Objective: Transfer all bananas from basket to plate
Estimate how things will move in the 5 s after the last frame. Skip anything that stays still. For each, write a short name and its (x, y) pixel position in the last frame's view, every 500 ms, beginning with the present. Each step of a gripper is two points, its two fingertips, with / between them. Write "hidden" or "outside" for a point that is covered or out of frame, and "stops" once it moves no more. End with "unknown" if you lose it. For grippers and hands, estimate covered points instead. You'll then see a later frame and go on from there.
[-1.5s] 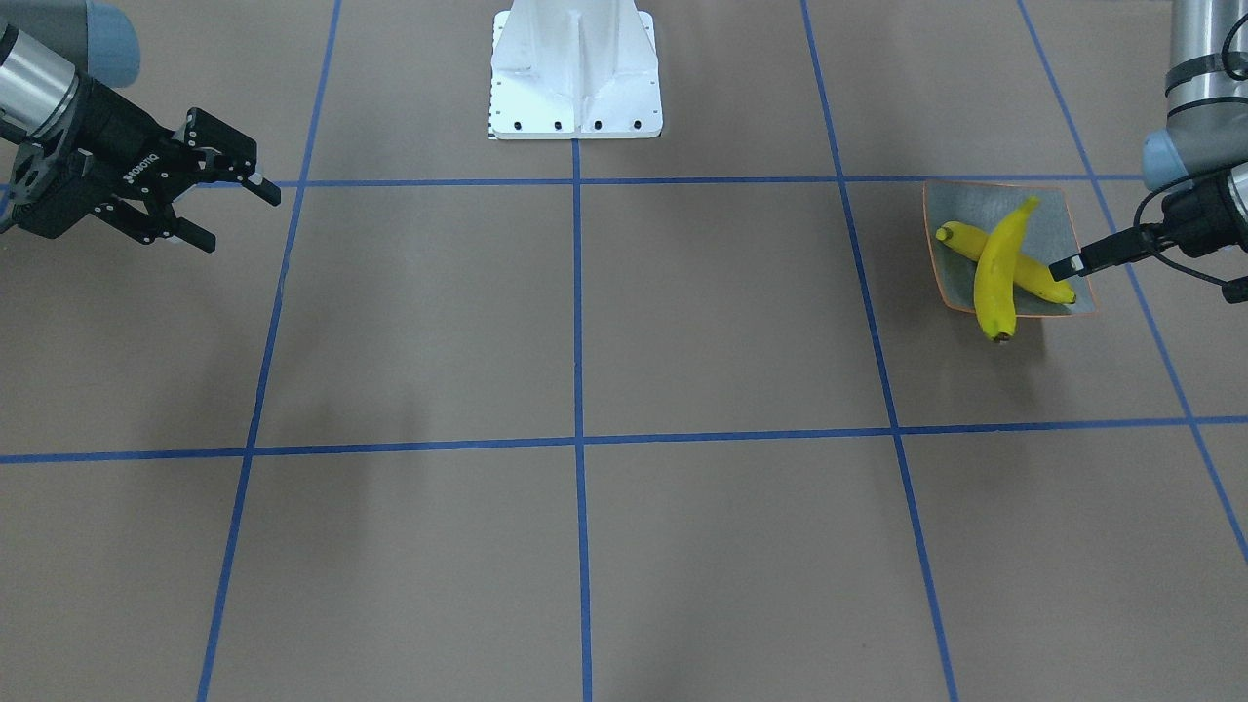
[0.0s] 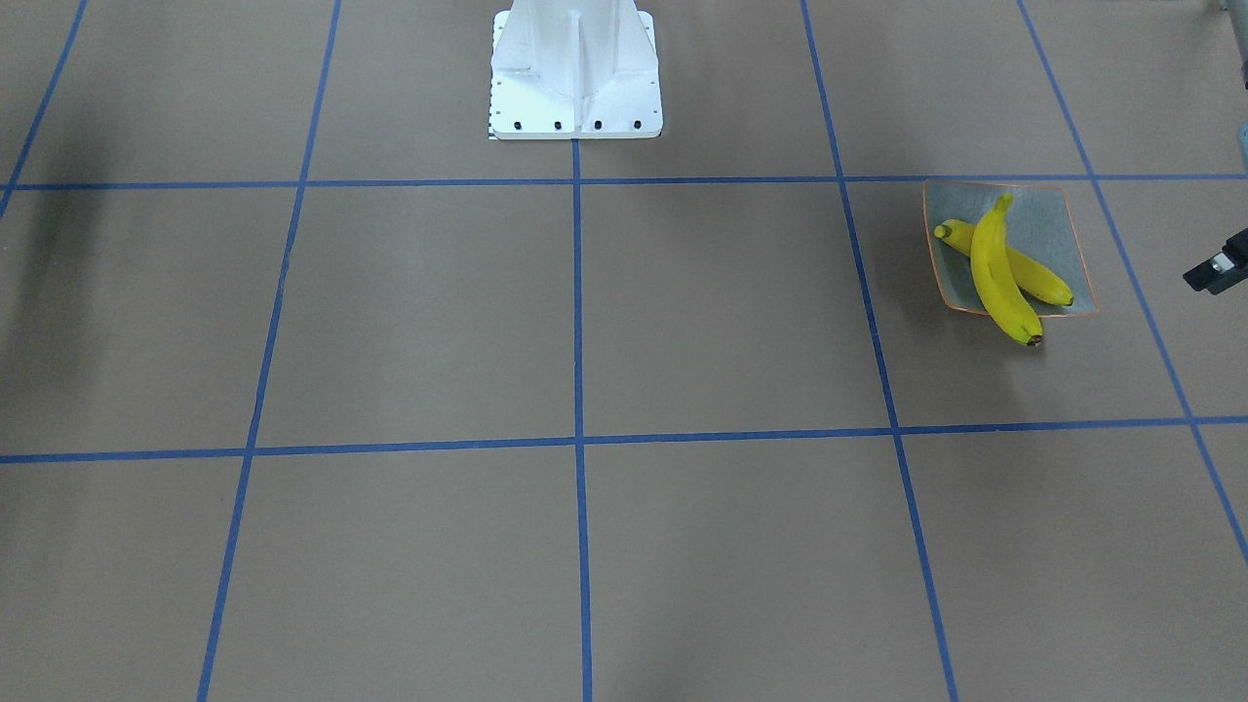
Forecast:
robot's left gripper: (1201, 290)/(1184, 286) (1233, 313)/(1210, 308) outside outside outside outside outside outside outside (1242, 364)/(1209, 360) (1141, 384)/(1107, 377)
robot's right gripper: outside outside outside outside outside outside outside outside outside outside (272, 307)/(241, 320)

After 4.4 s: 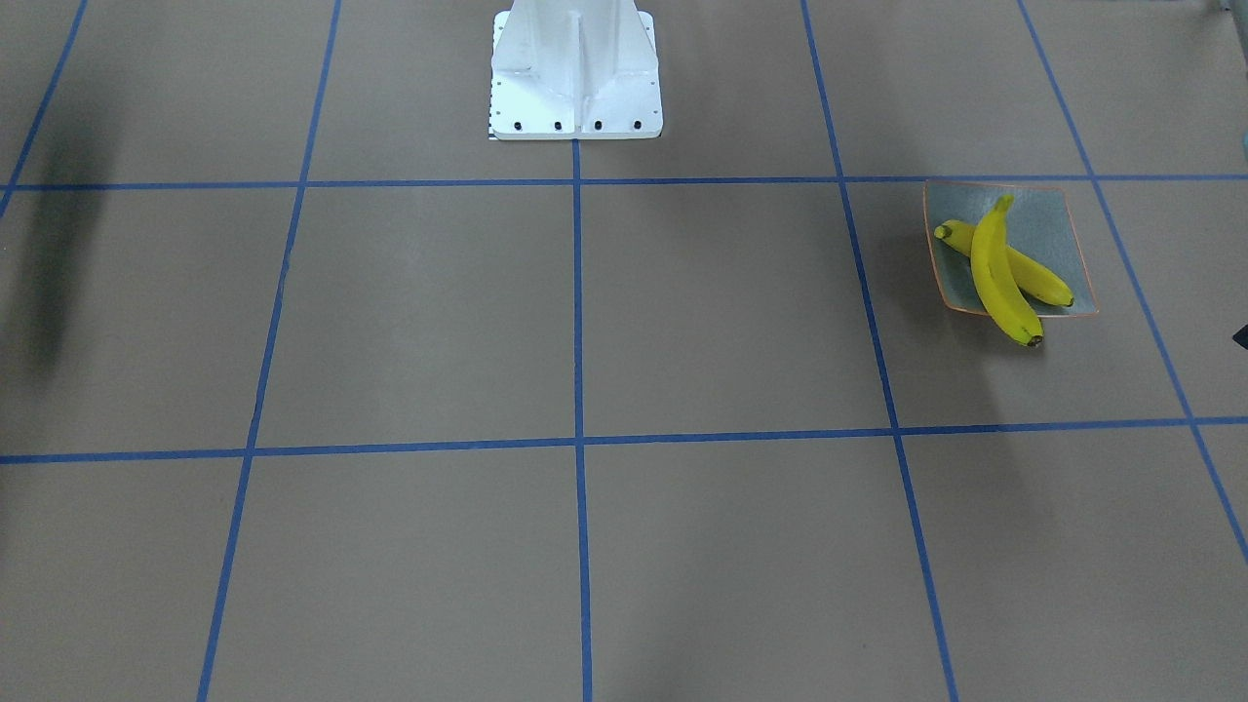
long yellow banana: hidden hidden (474, 331) (543, 299) (592, 277) (611, 266) (622, 256) (637, 249) (695, 264) (801, 269) (971, 260)
robot's left gripper: outside/(1222, 355) (1167, 383)/(1134, 376) (981, 377)/(949, 377) (779, 329)/(736, 334) (694, 287)/(646, 294) (670, 278)/(626, 290) (664, 280)/(624, 292) (646, 279)/(624, 287) (660, 283)/(643, 291) (840, 324)/(833, 337) (1019, 306)/(1013, 318)
robot's right gripper: outside (221, 311)/(189, 324) (455, 264)/(426, 279) (543, 223)/(514, 241) (599, 198)/(570, 216) (623, 179)/(594, 199) (634, 164)/(606, 184) (637, 168)/(608, 188) (630, 163)/(579, 200) (534, 178)/(468, 221) (452, 233)/(386, 262)

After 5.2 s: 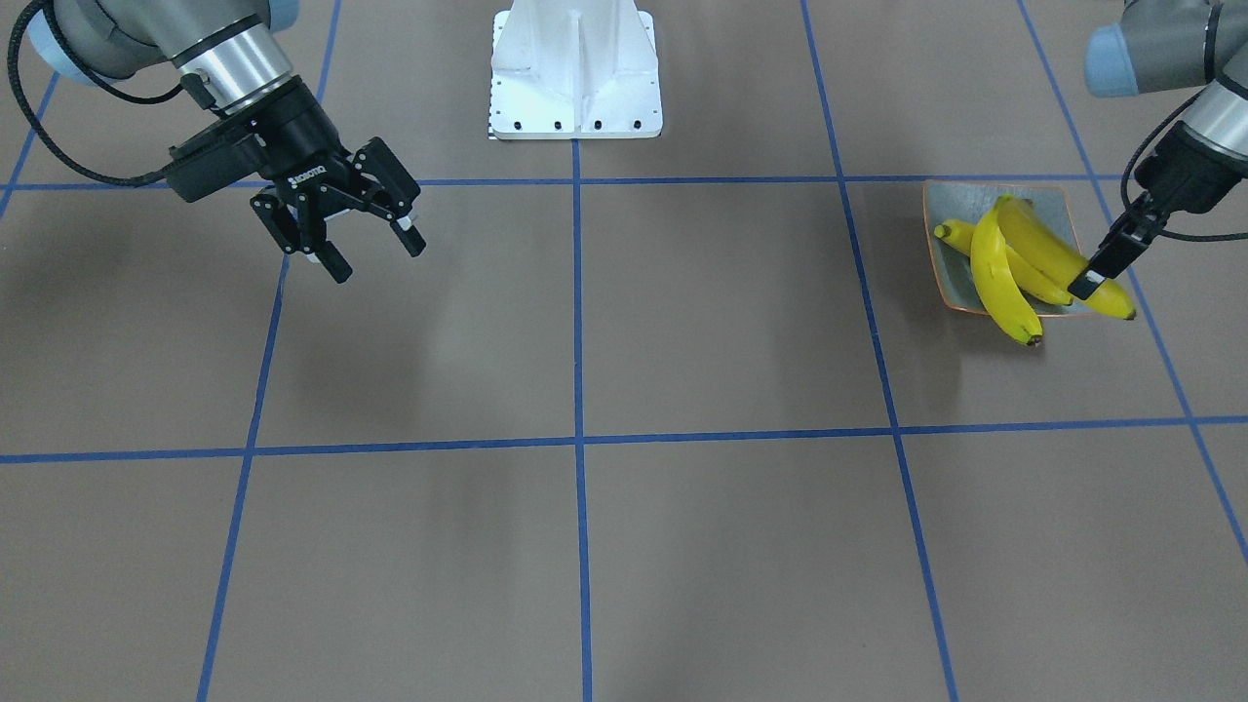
long yellow banana: (1055, 255) (1097, 215) (1092, 207) (1078, 212) (1064, 218) (1049, 225) (1032, 239) stops
robot's left gripper: (1080, 285)/(1072, 297) (1123, 236)/(1114, 250) (1123, 223)/(1117, 240) (1092, 234)/(1086, 253) (1076, 244)/(1069, 263) (1069, 245)/(1061, 263) (1066, 246)/(1056, 266) (1074, 230)/(1052, 273) (1056, 242)/(1034, 283) (1023, 280)/(999, 320) (990, 289)/(962, 330)
robot's right gripper: (419, 256)/(352, 280) (371, 288)/(304, 304) (344, 311)/(277, 321) (268, 326)/(199, 331) (247, 328)/(177, 333) (244, 326)/(174, 332) (242, 325)/(172, 331) (242, 325)/(172, 331) (189, 322)/(120, 327) outside outside

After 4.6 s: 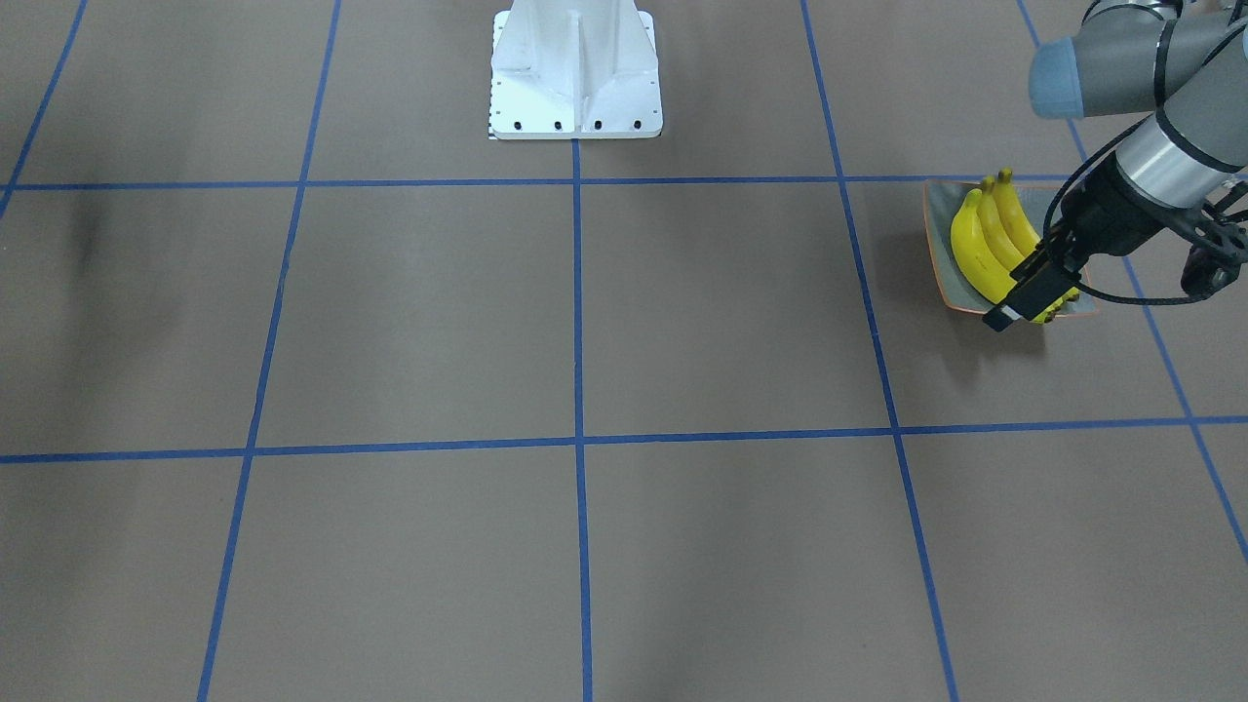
robot's left gripper: (1017, 283)/(992, 324) (988, 289)/(960, 330) (979, 292)/(949, 333) (975, 293)/(946, 335) (973, 294)/(943, 334) (965, 291)/(936, 333) stops

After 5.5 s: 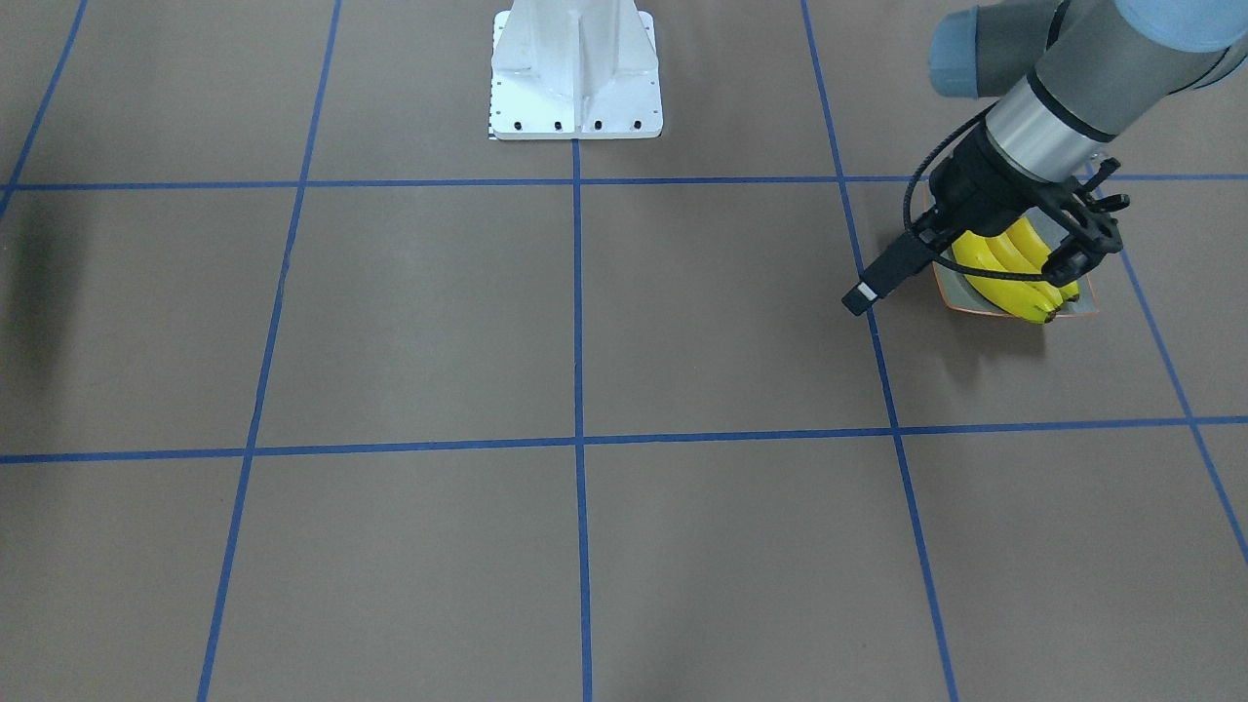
yellow banana with bent stem: hidden (119, 320) (236, 296) (366, 269) (448, 251) (463, 246) (472, 240) (506, 237) (593, 246) (680, 254) (787, 265)
robot's left gripper: (891, 277)/(852, 309) (809, 259)/(760, 282) (744, 269)/(689, 282) (645, 273)/(585, 279) (528, 263)/(463, 267) (505, 263)/(444, 268) (491, 268)/(447, 273) (480, 268)/(454, 271) (505, 258)/(480, 260) (672, 284)/(655, 290) (870, 319)/(858, 328)
robot's right gripper: outside (103, 267)/(70, 283) (356, 226)/(324, 241) (441, 205)/(411, 221) (457, 197)/(426, 213) (473, 192)/(443, 209) (479, 181)/(449, 198) (484, 176)/(455, 195) (481, 167)/(423, 203) (385, 197)/(323, 235) (328, 227)/(268, 256)

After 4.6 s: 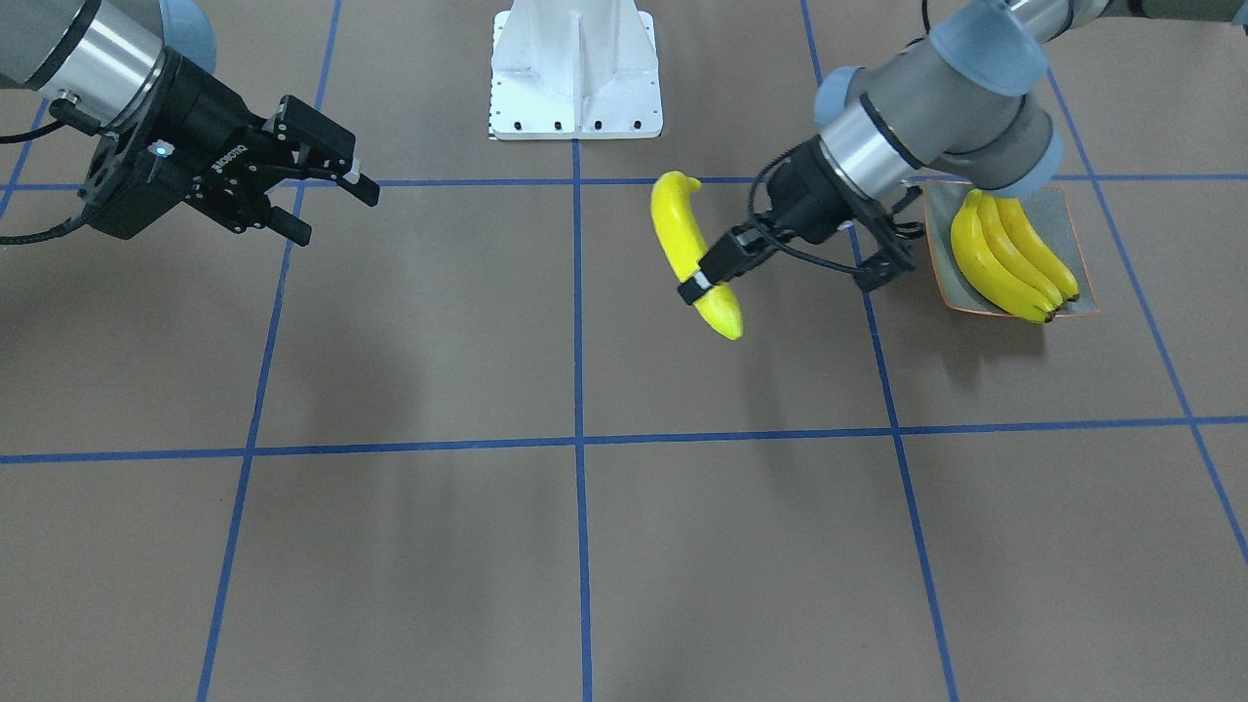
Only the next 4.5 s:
yellow banana with bent stem: (690, 255) (800, 266) (909, 277) (947, 273) (965, 265) stops
robot's left gripper: (698, 293)/(683, 298) (885, 319)/(873, 328) (960, 309)/(943, 321) (986, 303)/(967, 319) (992, 292)/(972, 308) (1005, 285)/(984, 301) (1012, 287)/(991, 303) (1022, 280)/(986, 308) (1033, 264)/(977, 300) (1102, 250)/(1032, 269)
robot's right gripper: (375, 201)/(314, 238) (324, 230)/(263, 258) (306, 246)/(245, 269) (298, 251)/(238, 272) (296, 250)/(235, 272) (296, 247)/(235, 269) (296, 246)/(236, 269) (296, 246)/(235, 268) (278, 246)/(218, 268) (93, 289)/(31, 300)

